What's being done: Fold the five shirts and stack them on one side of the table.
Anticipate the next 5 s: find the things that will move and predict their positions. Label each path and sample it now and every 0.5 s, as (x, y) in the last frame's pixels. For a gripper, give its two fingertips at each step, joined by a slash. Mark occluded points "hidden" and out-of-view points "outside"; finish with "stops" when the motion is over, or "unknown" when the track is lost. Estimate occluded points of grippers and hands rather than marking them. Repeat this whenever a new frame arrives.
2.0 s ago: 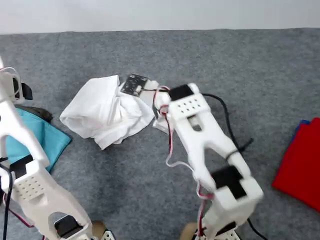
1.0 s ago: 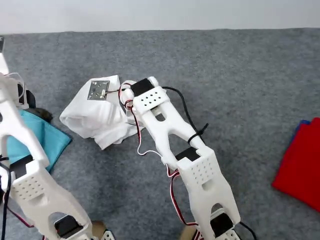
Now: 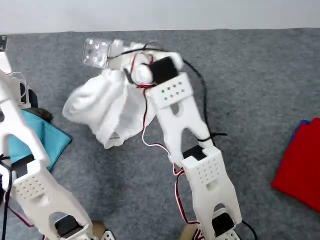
white printed T-shirt: (110, 106) (128, 94) (187, 104) (210, 121) (210, 121) (210, 121) (210, 121) (212, 122) (212, 124) (211, 125) (196, 106)
left gripper: (37, 110)/(29, 112) (41, 100)/(31, 101) (61, 83)/(50, 85) (129, 106)/(116, 101) (162, 135)/(151, 119) (180, 139)/(168, 119) (188, 141)/(176, 120) (191, 136)/(183, 126) (184, 120)/(180, 116) (171, 95)/(167, 91) (136, 62)/(133, 59)
right gripper: (125, 77)/(126, 74) (165, 33)/(168, 30) (238, 19)/(240, 14) (253, 39)/(257, 35) (249, 46)/(253, 42) (251, 46)/(254, 42) (252, 47)/(255, 43) (251, 48)/(255, 44) (258, 56)/(262, 52) (270, 70)/(274, 66) (279, 61)/(282, 58)

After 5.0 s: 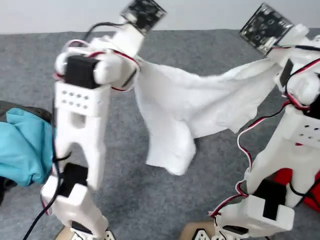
white printed T-shirt: (196, 106) (182, 91) (186, 107) (191, 124) (194, 141) (192, 160) (188, 151) (183, 129) (181, 123) (180, 114) (182, 118)
left gripper: (136, 62)/(133, 59) (94, 46)/(90, 43) (70, 51)/(66, 49) (46, 57)/(41, 55) (27, 69)/(21, 67) (29, 111)/(24, 109) (53, 108)/(47, 106) (86, 80)/(81, 78) (99, 64)/(95, 63) (108, 52)/(104, 50) (109, 61)/(105, 59)
right gripper: (279, 61)/(282, 58) (290, 55)/(294, 53) (301, 67)/(303, 66) (311, 79)/(312, 80) (319, 93)/(319, 95) (319, 113)/(319, 115) (307, 92)/(308, 92) (283, 53)/(286, 49) (258, 44)/(260, 41) (255, 35)/(258, 31) (253, 45)/(256, 42)

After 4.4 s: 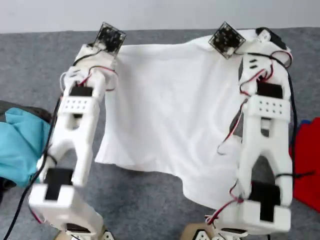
white printed T-shirt: (179, 113) (181, 117) (183, 121) (185, 125) (185, 133) (186, 141) (186, 145) stops
left gripper: (108, 50)/(104, 49) (109, 59)/(105, 58) (109, 68)/(105, 67) (110, 77)/(106, 76) (109, 97)/(106, 95) (108, 117)/(106, 115) (108, 129)/(106, 127) (108, 137)/(106, 134) (110, 145)/(107, 137) (109, 151)/(106, 133) (105, 140)/(100, 124)
right gripper: (255, 32)/(258, 29) (254, 43)/(257, 40) (252, 54)/(255, 51) (250, 65)/(254, 62) (247, 93)/(250, 90) (244, 122)/(247, 118) (241, 142)/(244, 139) (238, 157)/(241, 154) (236, 168)/(240, 162) (235, 169)/(243, 158) (238, 157)/(246, 148)

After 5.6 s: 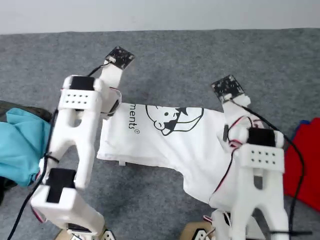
left gripper: (114, 116)/(102, 111) (115, 113)/(102, 110) (115, 111)/(102, 108) (117, 108)/(105, 106) (119, 107)/(107, 104) (122, 108)/(109, 105) (123, 113)/(109, 109) (123, 109)/(110, 105) (122, 105)/(110, 104) stops
right gripper: (230, 136)/(242, 133) (231, 129)/(242, 126) (233, 122)/(242, 119) (233, 123)/(241, 120) (232, 126)/(240, 124) (232, 128)/(239, 126) (232, 130)/(239, 128) (228, 134)/(234, 132) (226, 137)/(231, 135) stops

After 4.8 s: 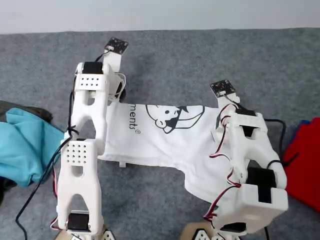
left gripper: (122, 104)/(111, 103) (121, 106)/(112, 105) (119, 107)/(114, 106) (120, 104)/(112, 103) (121, 105)/(114, 104) (118, 109)/(113, 108) (109, 109)/(104, 108) (102, 111)/(93, 109) (96, 105)/(86, 105) (103, 105)/(92, 105) (103, 104)/(92, 103)

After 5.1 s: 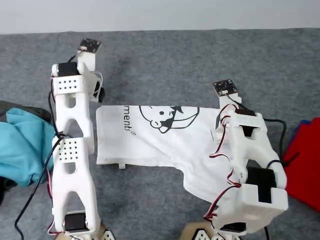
white printed T-shirt: (182, 146) (182, 146) (182, 146) (182, 146) (182, 146) (182, 146) (182, 146) (181, 146) (180, 143) (178, 140) (176, 138)
left gripper: (102, 103)/(90, 101) (87, 94)/(76, 94) (107, 83)/(95, 83) (160, 118)/(149, 111) (207, 168)/(201, 154) (215, 196)/(211, 180) (212, 202)/(209, 187) (211, 196)/(209, 189) (216, 185)/(214, 181) (216, 170)/(214, 166) (211, 154)/(209, 150)
right gripper: (227, 137)/(232, 136) (227, 137)/(232, 136) (238, 128)/(243, 127) (260, 118)/(265, 118) (267, 128)/(272, 128) (270, 132)/(275, 132) (270, 132)/(275, 132) (269, 133)/(274, 133) (267, 136)/(272, 136) (266, 138)/(270, 138) (265, 140)/(269, 140)

